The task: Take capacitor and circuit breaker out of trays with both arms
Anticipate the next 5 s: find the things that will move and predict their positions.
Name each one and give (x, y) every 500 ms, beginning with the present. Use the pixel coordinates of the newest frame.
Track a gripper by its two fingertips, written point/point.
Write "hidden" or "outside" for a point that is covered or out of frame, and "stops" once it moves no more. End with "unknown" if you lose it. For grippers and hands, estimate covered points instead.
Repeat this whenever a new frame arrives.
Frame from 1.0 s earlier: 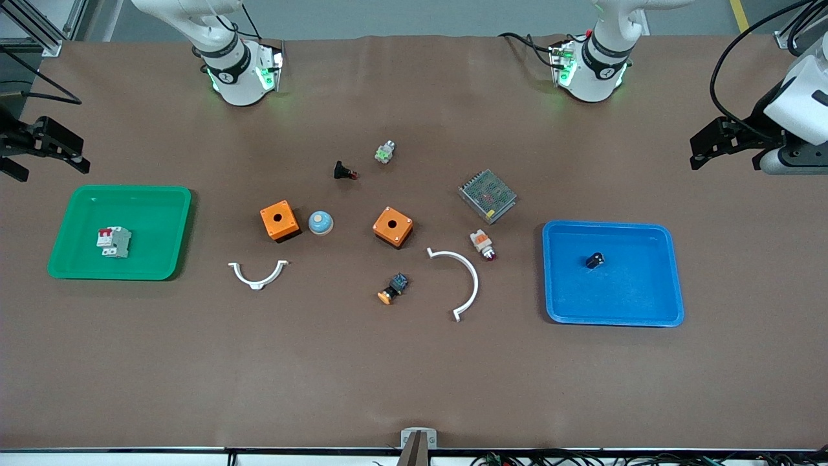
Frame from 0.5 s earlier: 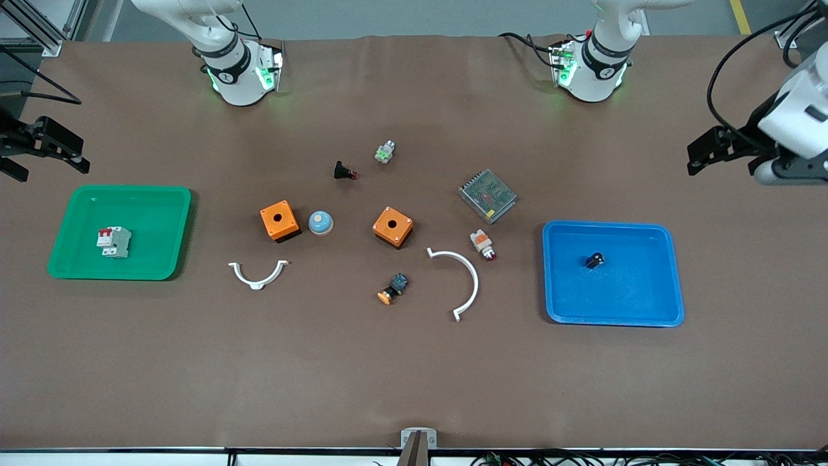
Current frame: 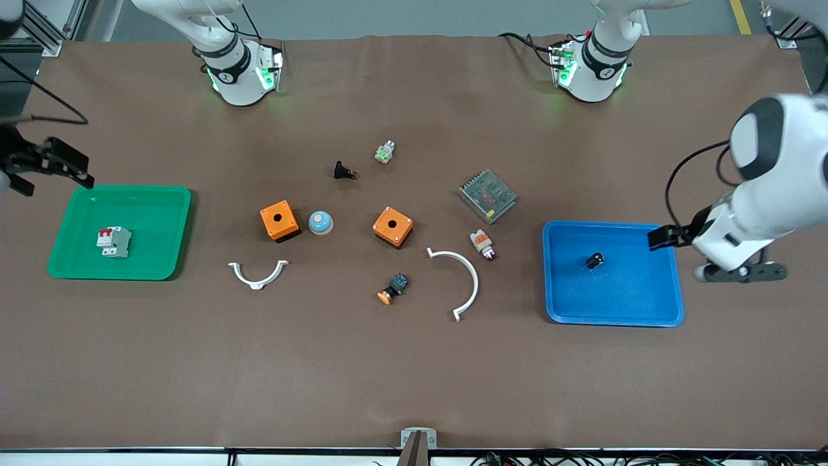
white and red circuit breaker: (114, 242) (114, 242) (114, 242) (114, 242) (114, 242) (114, 242) (114, 242) (114, 242) (114, 242) (109, 258) (145, 276)
small black capacitor: (595, 260) (595, 260) (595, 260) (595, 260) (595, 260) (588, 260) (531, 263) hidden hidden hidden (450, 267)
robot's left gripper: (652, 248)/(696, 246) (606, 264)/(642, 262) (580, 261)/(609, 258) (582, 259)/(607, 256) (584, 260)/(601, 259) (592, 268)/(604, 266) (534, 270)/(547, 266) (458, 264)/(470, 259) (443, 266)/(455, 262) (441, 270)/(458, 263) (467, 290)/(502, 274)
robot's right gripper: (37, 193)/(92, 186) (57, 242)/(101, 239) (43, 276)/(83, 271) (58, 279)/(95, 274) (83, 270)/(114, 266) (106, 263)/(112, 262) (97, 261)/(119, 257) (86, 250)/(116, 246) (109, 237)/(126, 235) (104, 249)/(118, 247) (137, 273)/(152, 270)

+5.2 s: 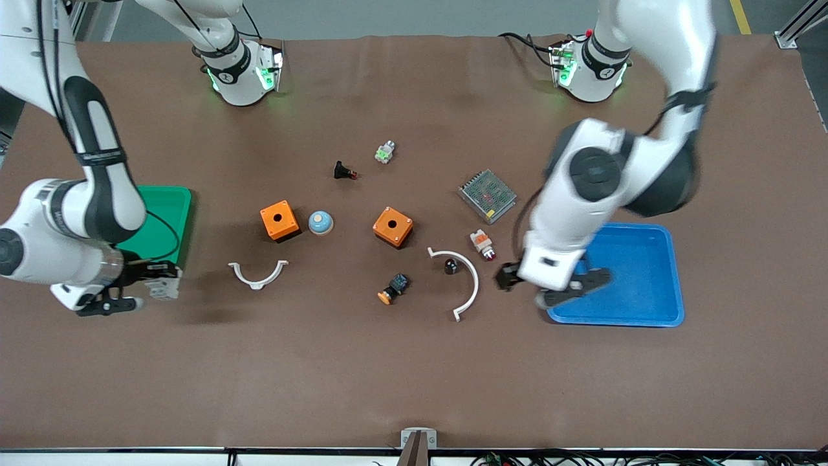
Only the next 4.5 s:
white and red circuit breaker: (163, 282) (234, 287) (296, 278) (304, 276) (307, 274) stops
robot's left gripper: (507, 288)/(546, 272) (647, 259)/(695, 251) (715, 199)/(771, 195) (708, 169)/(764, 167) (706, 149)/(763, 147) (705, 149)/(761, 148) (702, 152)/(757, 151) (702, 153)/(757, 151) (700, 139)/(757, 135) (703, 138)/(759, 135)
robot's right gripper: (160, 276)/(174, 274) (231, 278)/(246, 278) (295, 268)/(309, 271) (303, 265)/(321, 270) (272, 285)/(305, 294) (180, 286)/(220, 290) (80, 235)/(129, 233) (51, 196)/(103, 194) (25, 186)/(81, 183) (8, 186)/(66, 180)

